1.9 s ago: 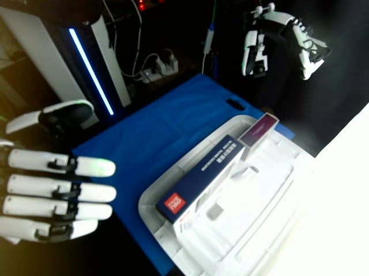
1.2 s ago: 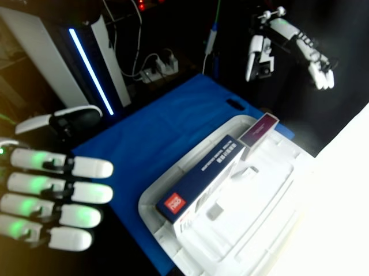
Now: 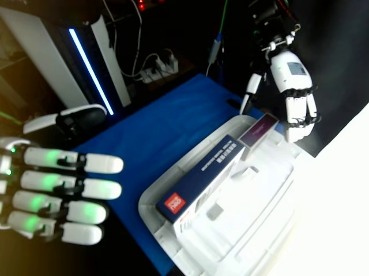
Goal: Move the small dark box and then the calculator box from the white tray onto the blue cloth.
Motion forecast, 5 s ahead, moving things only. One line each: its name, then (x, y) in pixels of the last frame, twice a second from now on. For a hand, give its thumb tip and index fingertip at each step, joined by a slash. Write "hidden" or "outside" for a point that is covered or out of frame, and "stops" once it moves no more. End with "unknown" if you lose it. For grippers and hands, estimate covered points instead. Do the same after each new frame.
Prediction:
small dark purple and white box: (259, 136) (259, 136) (255, 133) (264, 108) (238, 104) (212, 101) (202, 102) (202, 106) (203, 109) stops
left robot hand: (105, 111)/(123, 164) (105, 111)/(123, 167) (102, 104)/(122, 159) (101, 103)/(121, 159) (101, 103)/(119, 159) (100, 102)/(117, 159) (103, 104)/(121, 157) (109, 108)/(130, 154) (115, 112)/(138, 151) (132, 130)/(167, 175) (155, 158)/(211, 218)
right robot hand: (242, 114)/(291, 141) (238, 118)/(283, 146) (251, 120)/(265, 136) (259, 95)/(271, 114) (237, 91)/(244, 111) (215, 87)/(217, 107) (206, 83)/(211, 103) (205, 79)/(220, 99) (204, 75)/(229, 96) (204, 73)/(236, 91) (204, 71)/(242, 85)

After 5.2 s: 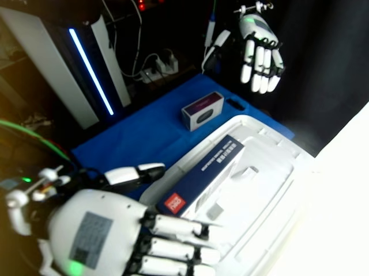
navy and white calculator box: (201, 183) (200, 182) (199, 179) (196, 163) (190, 125) (166, 125) (158, 125) (150, 126) (146, 130) (146, 129) (145, 123)
left robot hand: (164, 168)/(228, 235) (170, 172)/(227, 230) (172, 181)/(203, 208) (168, 164)/(202, 191) (167, 121)/(199, 143) (140, 115)/(171, 135) (135, 117)/(163, 136) (129, 119)/(155, 138) (126, 123)/(150, 142) (127, 120)/(153, 141) (127, 103)/(161, 133)
right robot hand: (204, 71)/(244, 82) (209, 53)/(265, 50) (212, 44)/(273, 33) (214, 44)/(284, 34) (223, 48)/(299, 55) (225, 48)/(300, 51) (226, 48)/(300, 48) stops

